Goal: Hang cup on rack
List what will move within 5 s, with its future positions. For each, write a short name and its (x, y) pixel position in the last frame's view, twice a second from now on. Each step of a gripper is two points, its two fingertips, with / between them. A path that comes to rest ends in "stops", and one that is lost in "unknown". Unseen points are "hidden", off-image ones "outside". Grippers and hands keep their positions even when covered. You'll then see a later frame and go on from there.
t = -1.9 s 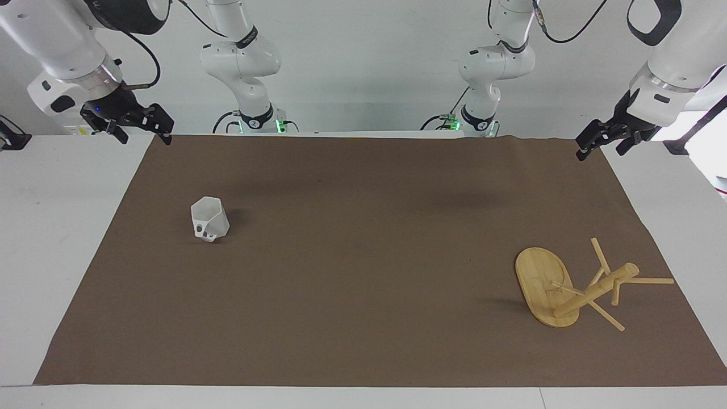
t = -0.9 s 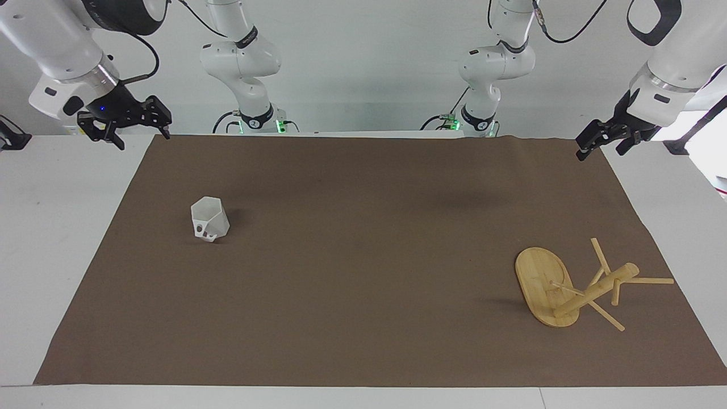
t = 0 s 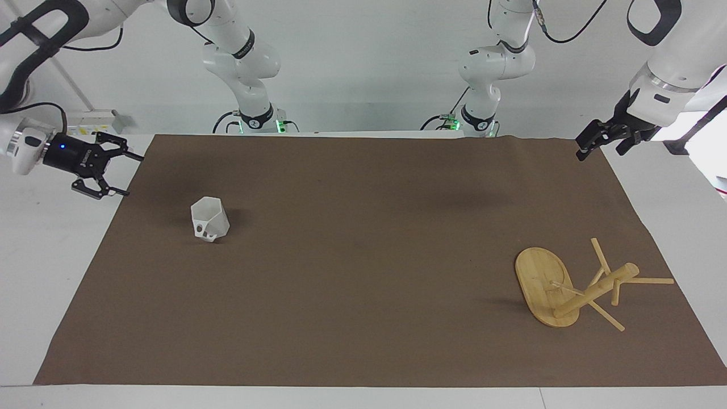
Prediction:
robot's right gripper: (130, 193)/(143, 161) (176, 225)/(182, 197) (186, 232)/(191, 206) (189, 234)/(195, 208) (199, 233)/(205, 208) (208, 231)/(212, 206) (211, 230)/(214, 206) (208, 237)/(215, 212) (214, 235)/(220, 210) (220, 234)/(225, 209) (230, 232)/(234, 209)

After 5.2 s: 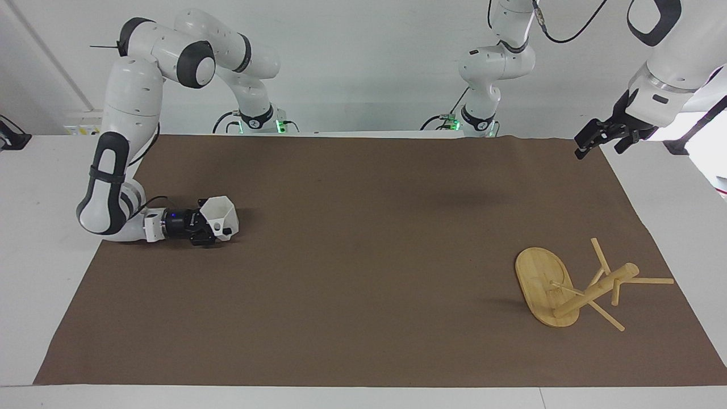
white faceted cup: (219, 218) (256, 228) (321, 233) (379, 226) (426, 210) (444, 200) (442, 202) (442, 202) (440, 203) stops
robot's left gripper: (582, 155)/(618, 149) (581, 155)/(617, 149) (578, 154)/(614, 147) (570, 163)/(604, 155) (542, 175)/(576, 167) (476, 192)/(511, 189) (446, 194)/(479, 192) (451, 199)/(470, 198) (456, 201)/(458, 200) stops
robot's right gripper: (233, 231)/(235, 210) (269, 242)/(272, 220) (334, 249)/(337, 225) (390, 243)/(392, 218) (438, 225)/(441, 201) (449, 218)/(452, 194) (447, 219)/(451, 196) (447, 219)/(451, 196) (446, 220)/(450, 197) (442, 224)/(448, 196) (417, 234)/(422, 205)

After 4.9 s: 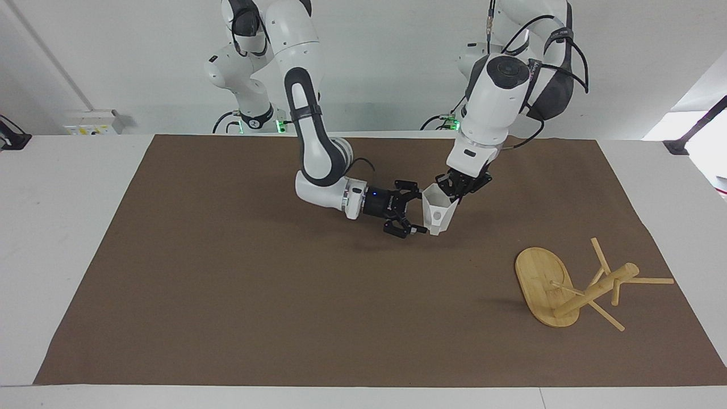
white faceted cup: (440, 208) (443, 210) (451, 235) (464, 247) (487, 252) (506, 246) (514, 260) (530, 275) (533, 283) (537, 284) (544, 285)
robot's left gripper: (455, 203)/(457, 202) (458, 204)/(460, 204) (467, 226)/(468, 225) (469, 237)/(470, 237) (497, 241)/(498, 241) (514, 232)/(515, 232) (521, 247)/(522, 247) (537, 264)/(538, 264) (538, 268)/(538, 267) (543, 269)/(543, 269) (550, 269)/(550, 269)
robot's right gripper: (429, 229)/(434, 200) (366, 246)/(371, 216) (290, 249)/(294, 218) (231, 245)/(239, 211) (195, 224)/(214, 192) (177, 224)/(203, 203) (166, 188)/(197, 177) (159, 157)/(194, 153) (139, 155)/(177, 154) (134, 154)/(172, 154) (129, 153)/(167, 154)

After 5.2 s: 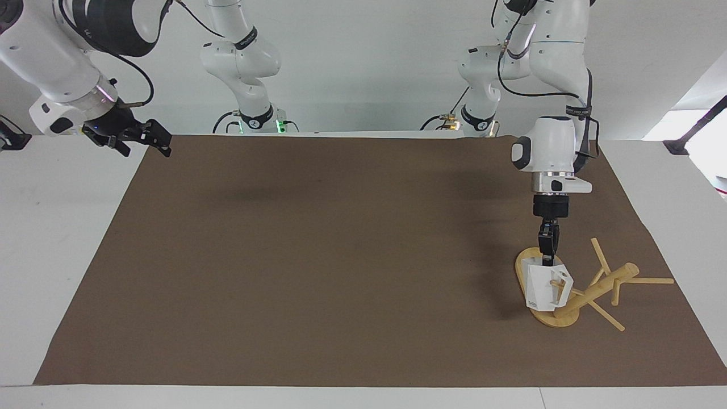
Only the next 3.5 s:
white faceted cup: (546, 285) (550, 288) (553, 294) (558, 299) stops
robot's left gripper: (550, 270)/(551, 269) (552, 271)/(553, 269) (552, 272)/(554, 269) (552, 274)/(554, 269) (547, 249)/(551, 241) (543, 212)/(554, 199) (545, 185)/(571, 171) (573, 171)/(607, 163)

